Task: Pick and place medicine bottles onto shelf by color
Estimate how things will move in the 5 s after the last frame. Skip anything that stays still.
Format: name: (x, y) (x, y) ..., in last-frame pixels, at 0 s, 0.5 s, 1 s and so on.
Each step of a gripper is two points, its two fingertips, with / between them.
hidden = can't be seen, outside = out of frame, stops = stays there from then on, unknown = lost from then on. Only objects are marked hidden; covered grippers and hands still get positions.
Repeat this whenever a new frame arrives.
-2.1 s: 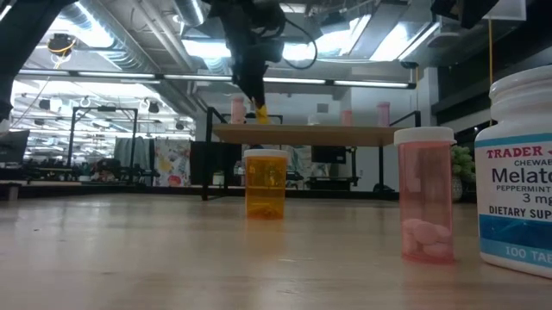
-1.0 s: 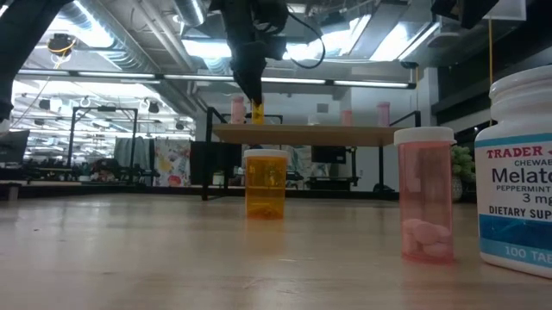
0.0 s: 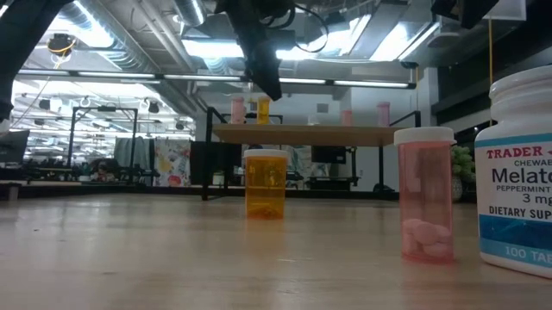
wide amber pill bottle: (266, 184) (266, 184) (266, 184) (266, 184) (266, 184) (266, 184) (266, 184) (266, 184) (266, 183) (269, 176) (271, 169)
robot's left gripper: (278, 99)/(281, 98) (294, 45)/(296, 40) (235, 4)/outside outside outside (125, 5)/outside (123, 35)/(112, 26) stops
robot's right gripper: outside/(471, 25) outside/(471, 25) outside/(468, 23) (412, 2)/(407, 23) outside (266, 90)/(270, 100) (254, 135)/(257, 144) (245, 135)/(253, 147) (254, 153)/(258, 163) (256, 171)/(259, 177) (258, 171)/(261, 175)

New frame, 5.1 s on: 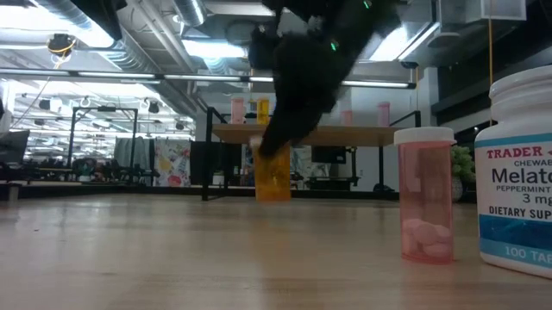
wide amber pill bottle: (272, 168) (287, 92) (300, 39) (290, 74) (275, 100) (270, 114) stops
robot's left gripper: (123, 37)/(112, 28) (123, 37)/(112, 28) (123, 37)/(112, 28) (123, 37)/(113, 28) (124, 37)/(114, 29) (124, 37)/(114, 29) (124, 37)/(114, 29) (124, 37)/(114, 29) (124, 38)/(116, 29) (76, 17)/outside outside
robot's right gripper: (261, 158)/(266, 162) (281, 65)/(283, 69) (292, 33)/(297, 37) (284, 72)/(289, 78) (267, 106)/(272, 111) (262, 108)/(268, 113) (260, 107)/(267, 112) (257, 78)/(264, 84) (300, 33)/(305, 52) outside outside

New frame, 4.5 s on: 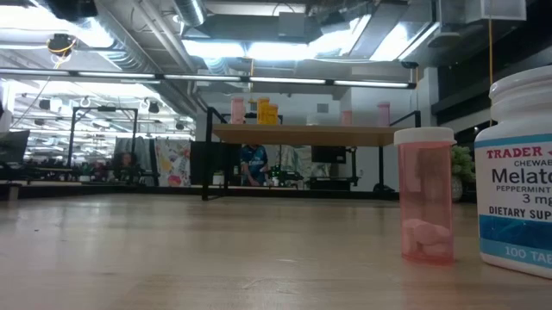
robot's left gripper: (76, 17)/outside outside outside outside outside outside outside outside outside outside outside
robot's right gripper: outside outside outside/(473, 26) outside/(537, 41) outside/(531, 38) outside/(502, 35) outside/(493, 38) outside/(487, 40) outside/(487, 39) outside/(482, 41) outside/(482, 41)

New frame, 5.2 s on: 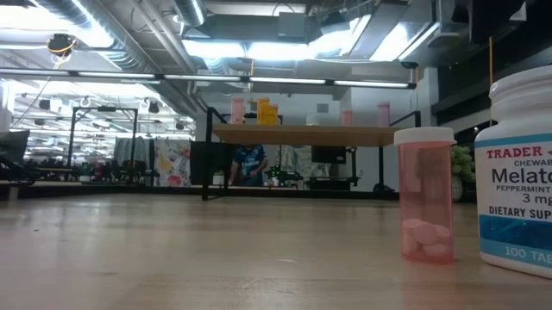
slim pink pill bottle: hidden hidden hidden hidden hidden hidden hidden hidden hidden (134, 28) (251, 19)
robot's left gripper: outside outside outside outside outside outside outside outside outside (145, 3)/outside (256, 12)/(251, 6)
robot's right gripper: outside/(482, 41) outside/(482, 41) outside/(482, 41) outside/(482, 41) outside/(482, 40) outside/(483, 40) outside/(483, 40) outside/(483, 40) outside/(492, 38) outside/(498, 36) outside/(491, 37)

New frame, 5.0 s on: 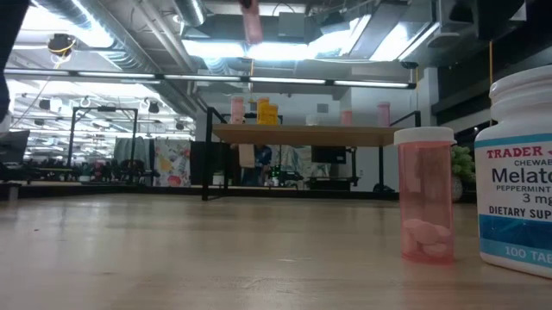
slim pink pill bottle: (251, 19) (290, 45) (309, 90) (299, 98) (288, 105) (280, 111) stops
robot's left gripper: (256, 12)/(251, 6) (293, 38)/(292, 34) (309, 82)/(310, 78) (288, 99)/(290, 97) (281, 102)/(283, 101) (281, 102)/(283, 101) (288, 99)/(291, 98) (306, 76)/(310, 76) (262, 38)/(259, 34) outside (143, 21)/(135, 5)
robot's right gripper: outside/(491, 37) (451, 30)/(446, 55) (473, 73)/(483, 78) (483, 81)/(490, 84) (483, 81)/(490, 84) (483, 82)/(491, 84) (484, 82)/(491, 84) (489, 82)/(495, 84) (488, 79)/(495, 84) (483, 76)/(490, 84) (476, 76)/(481, 83)

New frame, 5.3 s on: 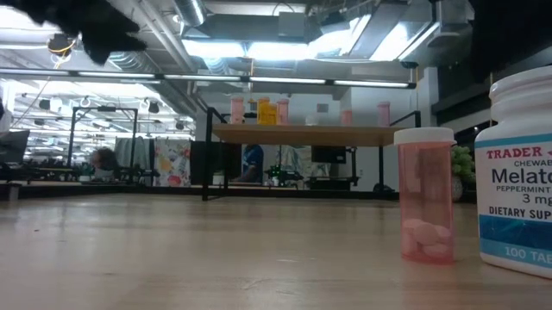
pink bottle with white tablets: (426, 195) (426, 195) (426, 195) (426, 195) (426, 195) (427, 195) (428, 195) (429, 195) (429, 195) (430, 195) (390, 158)
robot's left gripper: (147, 43)/(140, 26) (147, 76)/(136, 62) (149, 82)/(137, 69) (150, 87)/(140, 74) (149, 90)/(139, 78) (148, 96)/(138, 86) (147, 104)/(137, 94) (147, 104)/(137, 94) stops
robot's right gripper: (476, 76)/(479, 83) (445, 63)/(447, 76) (386, 11)/(385, 46) outside outside (386, 20)/(381, 81) (403, 111)/(408, 126) (420, 144)/(420, 154) (429, 180)/(427, 180) (439, 174)/(434, 177) (400, 141)/(397, 148)

